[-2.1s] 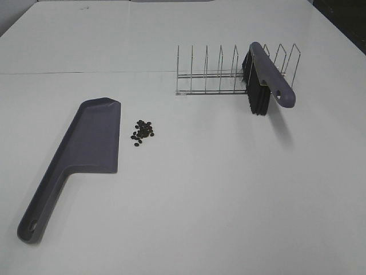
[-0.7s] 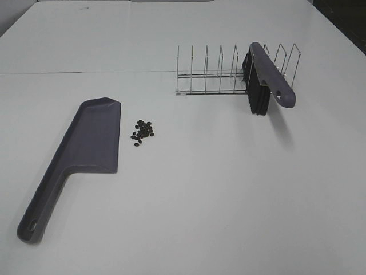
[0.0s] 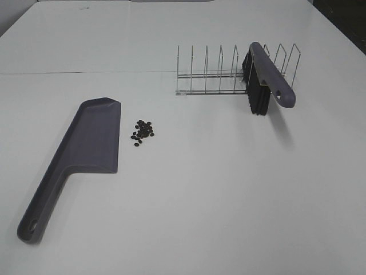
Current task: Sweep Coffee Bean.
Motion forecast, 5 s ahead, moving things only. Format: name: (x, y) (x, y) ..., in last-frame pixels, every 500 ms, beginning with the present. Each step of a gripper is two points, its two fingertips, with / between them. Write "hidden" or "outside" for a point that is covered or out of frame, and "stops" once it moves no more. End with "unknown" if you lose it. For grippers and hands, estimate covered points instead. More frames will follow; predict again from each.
left gripper: outside outside outside outside outside outside outside (2, 147)/(55, 142) (13, 172)/(65, 167) (19, 184)/(66, 180) (26, 191)/(67, 190)

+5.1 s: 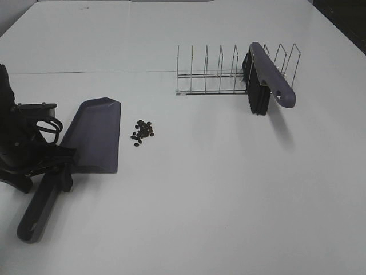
purple-gray dustpan: (77, 158) (74, 153) (72, 143) stops
left gripper: (27, 192)/(67, 191) (38, 187)/(57, 187) (37, 179)/(57, 179) stops
right gripper: outside outside outside outside outside outside outside (258, 39)/(295, 37) (247, 54)/(279, 53) (250, 67)/(278, 66) (254, 72)/(279, 72)

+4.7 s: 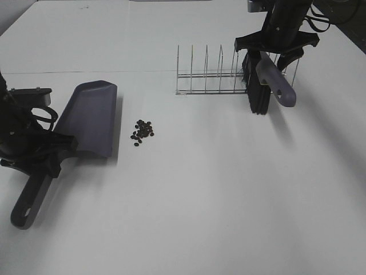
purple-gray dustpan: (72, 142) (72, 142) (72, 142) (72, 142) (71, 143) (70, 147) (75, 156) (84, 164) (87, 165) stops
purple-gray brush with black bristles: (265, 80) (266, 79) (266, 78) (268, 75) (272, 37) (257, 19) (237, 52) (219, 85) (195, 130) (159, 149) (138, 124)
dark coffee beans: (142, 132) (142, 132) (142, 132) (142, 132) (142, 132) (142, 132) (142, 132) (142, 132) (142, 132) (136, 135) (95, 151)
left gripper: (36, 178)/(56, 177) (36, 178)/(56, 177) (36, 178)/(56, 177) (36, 178)/(56, 177) (35, 178)/(55, 178) (32, 182)/(53, 182) (39, 192)/(59, 192) (47, 201)/(67, 201) (50, 201)/(70, 202) stops
right gripper: (253, 71)/(280, 70) (255, 73)/(278, 73) (257, 76)/(276, 75) (260, 75)/(275, 73) (262, 37)/(281, 34) (242, 17)/(264, 14) (222, 53)/(243, 49) (204, 88)/(224, 85) (179, 131)/(196, 127) (142, 146)/(161, 142) (125, 123)/(144, 119)

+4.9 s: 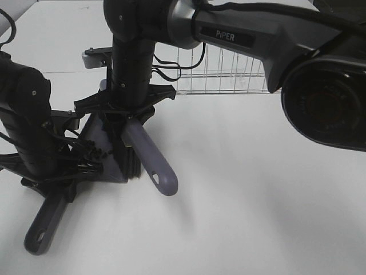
purple-gray brush with black bristles: (132, 139) (157, 81) (212, 84) (269, 92) (291, 93) (281, 90) (280, 96) (285, 94) (289, 92) (289, 101) (285, 91)
right gripper: (118, 137)/(137, 133) (142, 84)/(162, 79) (197, 87)/(218, 82) (255, 94)/(276, 89) (277, 95)/(298, 91) (268, 91)/(288, 88) (268, 97)/(286, 94) (272, 95)/(290, 92) (276, 93)/(295, 90) (276, 103)/(295, 100) (273, 92)/(291, 89)

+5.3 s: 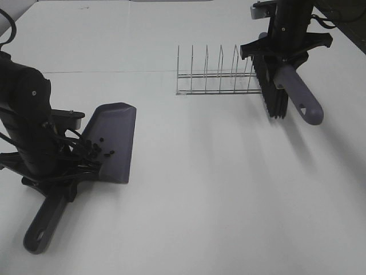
purple-gray dustpan: (88, 165) (88, 165) (88, 165) (89, 163) (90, 162) (96, 159) (113, 154) (129, 149) (135, 147) stops
purple-gray brush with black bristles: (282, 80) (280, 89) (276, 84) (273, 83) (270, 83) stops
dark coffee beans: (94, 151) (94, 151) (94, 151) (95, 149) (95, 148) (101, 146) (116, 143) (131, 140) (136, 139) stops
left gripper: (51, 200)/(71, 201) (51, 200)/(71, 201) (51, 200)/(71, 201) (52, 198)/(72, 200) (52, 197)/(73, 198) (58, 194)/(80, 195) (73, 188)/(100, 190) (88, 183)/(120, 186) (66, 162)/(105, 170) (31, 120)/(75, 131) outside
right gripper: (270, 80)/(289, 77) (268, 91)/(287, 87) (264, 85)/(282, 82) (263, 69)/(288, 66) (261, 53)/(294, 50) (269, 43)/(306, 41) (295, 48)/(332, 46) (321, 52)/(357, 51) (358, 56)/(365, 56) outside outside

